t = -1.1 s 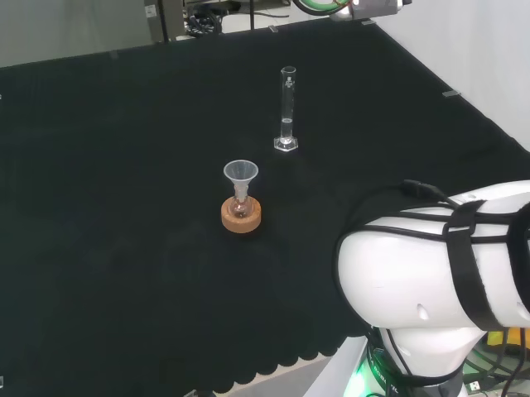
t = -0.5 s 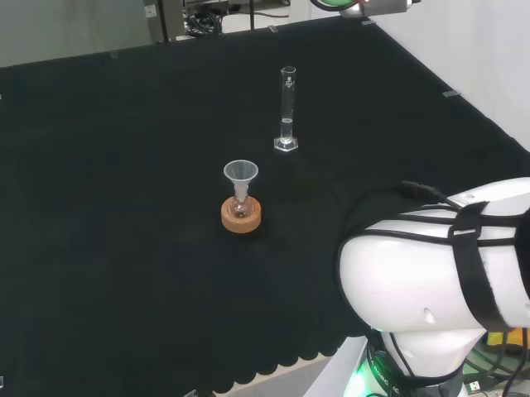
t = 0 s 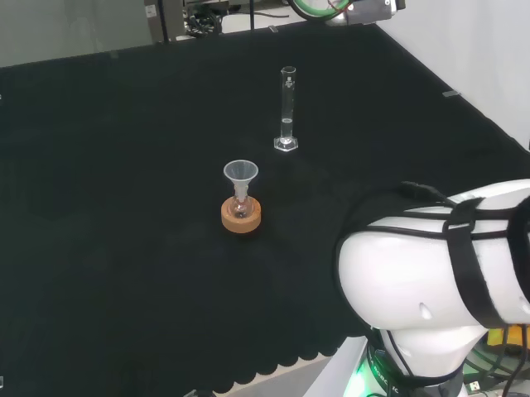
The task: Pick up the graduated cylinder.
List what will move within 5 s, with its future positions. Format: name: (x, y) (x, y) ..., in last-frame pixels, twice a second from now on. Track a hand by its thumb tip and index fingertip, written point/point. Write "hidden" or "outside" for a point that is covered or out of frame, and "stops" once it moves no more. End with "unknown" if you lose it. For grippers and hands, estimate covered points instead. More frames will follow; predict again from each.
five-fingered robot hand: outside outside outside (307, 14)/(319, 0) (310, 29)/(319, 12) (299, 58)/(305, 32) (302, 68)/(302, 39) (301, 92)/(303, 59) (297, 98)/(295, 64) (293, 103)/(289, 70) (289, 107)/(283, 76)

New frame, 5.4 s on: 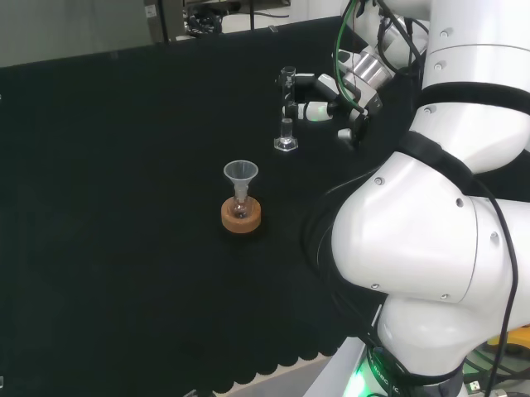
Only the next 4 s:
glass graduated cylinder: (287, 110) (287, 110) (287, 110) (287, 110) (288, 110) (290, 108) (292, 105) (295, 102) (298, 103)
five-fingered robot hand: (286, 110)/(278, 81) (284, 112)/(275, 85) (282, 114)/(272, 88) (282, 114)/(272, 91) (282, 113)/(273, 95) (282, 112)/(276, 101) (283, 108)/(279, 99) (286, 105)/(281, 97) (288, 107)/(284, 97)

